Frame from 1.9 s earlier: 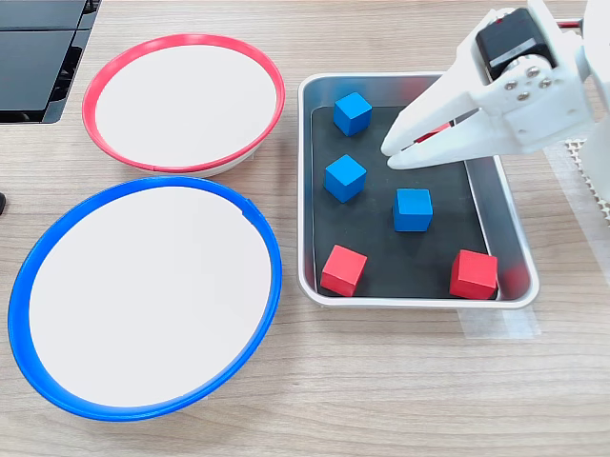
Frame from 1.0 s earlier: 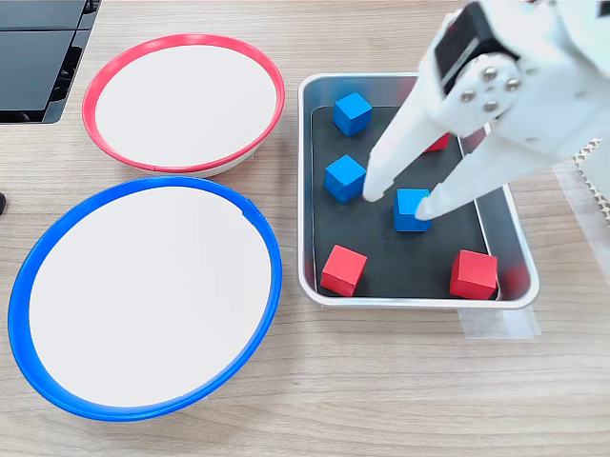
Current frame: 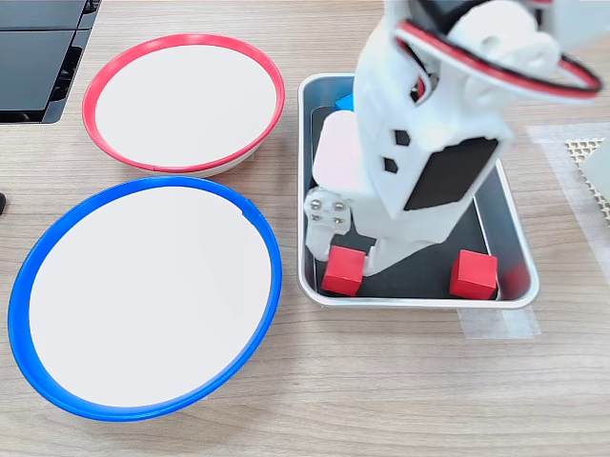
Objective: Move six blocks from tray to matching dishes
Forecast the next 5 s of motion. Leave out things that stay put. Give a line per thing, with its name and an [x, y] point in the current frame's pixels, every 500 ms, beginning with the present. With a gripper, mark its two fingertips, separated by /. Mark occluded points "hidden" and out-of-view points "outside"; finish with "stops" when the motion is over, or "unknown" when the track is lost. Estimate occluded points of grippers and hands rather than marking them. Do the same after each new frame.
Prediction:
red block: [343, 270] [249, 54] [154, 112] [161, 114] [167, 116] [167, 116] hidden [167, 116] stops
blue block: [353, 113] [353, 113] [353, 113] [356, 112] [360, 111] [333, 147] [185, 291] [152, 300] [139, 304] stops
blue block: hidden [345, 178] [345, 178] [345, 178] [345, 178] [345, 178] [345, 178] [345, 178] [346, 179] [352, 166] [320, 186]
gripper: [363, 271]/[355, 269] [267, 72]/[265, 71] [278, 97]/[269, 96] [396, 95]/[370, 102] [384, 118]/[367, 125] [383, 113]/[381, 114] [195, 261]/[153, 265] [374, 120]/[369, 123] [368, 133]/[344, 152] [379, 168]/[359, 187] [298, 166]/[295, 167]

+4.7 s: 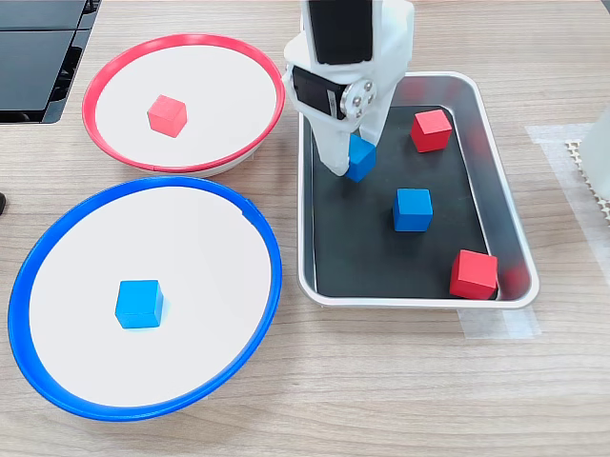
red block: [474, 274] [474, 274] [474, 274] [474, 274] [474, 274] [474, 274] [474, 274] [474, 274] [473, 274] [473, 273] [434, 245]
blue block: [139, 304] [134, 303] [129, 303] [124, 303] [124, 303] [124, 303] [124, 303] [128, 304] stops
blue block: [356, 157] [296, 205] [237, 254] [178, 302] stops
blue block: [413, 209] [413, 209] [413, 209] [413, 209] [413, 209] [381, 171] [119, 268] [162, 269] [171, 269] stops
gripper: [375, 156]/[373, 158] [219, 242]/[216, 243] [331, 202]/[328, 203] [448, 160]/[432, 189] [432, 180]/[423, 210] [413, 148]/[411, 150] [134, 241]/[107, 247] [405, 188]/[404, 188] [496, 231]/[464, 233] [500, 250]/[462, 252] [488, 263]/[480, 263]

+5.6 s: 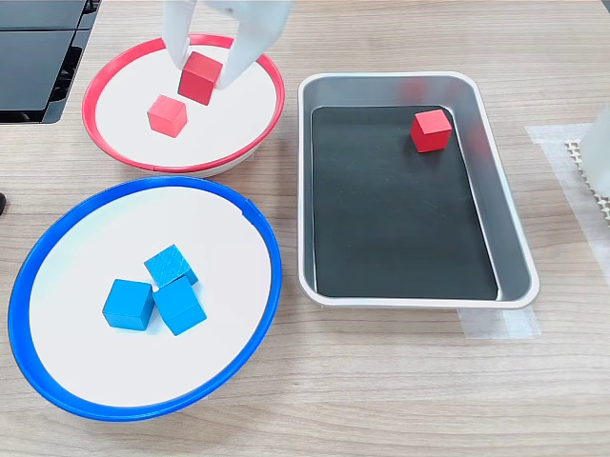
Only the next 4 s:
red block: [167, 116] [172, 109] [172, 109] [172, 109] [172, 109] [175, 107] [180, 105] stops
red block: [199, 78] [193, 131] stops
red block: [431, 130] [431, 130] [430, 131] [411, 125] [279, 118] [160, 132] [159, 126] stops
gripper: [215, 93]/[212, 92] [304, 61]/[303, 61] [447, 115]/[421, 124] [436, 130]/[426, 133] [249, 74]/[246, 74] [192, 81]/[168, 76] [303, 74]/[303, 74] [361, 136]/[361, 135] [366, 141]/[366, 140]

